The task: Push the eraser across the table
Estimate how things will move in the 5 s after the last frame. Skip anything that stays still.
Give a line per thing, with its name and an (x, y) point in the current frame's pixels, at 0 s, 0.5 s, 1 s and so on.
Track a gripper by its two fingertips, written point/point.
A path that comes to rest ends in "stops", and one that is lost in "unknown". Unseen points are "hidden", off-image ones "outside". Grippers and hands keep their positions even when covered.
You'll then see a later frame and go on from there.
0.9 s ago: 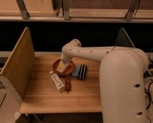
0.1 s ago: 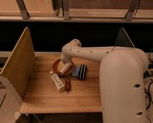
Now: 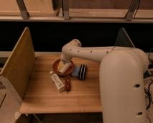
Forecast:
black striped eraser: (83, 72) (83, 72) (83, 72) (83, 72) (83, 72) (83, 72) (83, 72) (83, 72) (84, 73) (84, 73) (86, 73)
robot's right gripper: (59, 69)/(65, 57) (59, 69)/(65, 57) (59, 69)/(65, 57) (60, 66)/(64, 59) (66, 62)/(67, 61) (74, 58)/(75, 57) (81, 61)/(82, 61) (83, 65)/(83, 64) (79, 68)/(80, 67) (78, 70)/(79, 70) (86, 67)/(86, 67)

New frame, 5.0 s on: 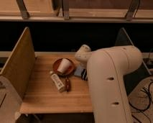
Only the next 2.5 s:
black striped eraser: (86, 73) (86, 73) (86, 73) (88, 74) (91, 75) (95, 76)
robot's right gripper: (86, 67)/(86, 67) (88, 65)/(88, 65) (87, 65)/(88, 65) (84, 66)/(85, 65) (84, 68)/(85, 68) (92, 72)/(93, 72)

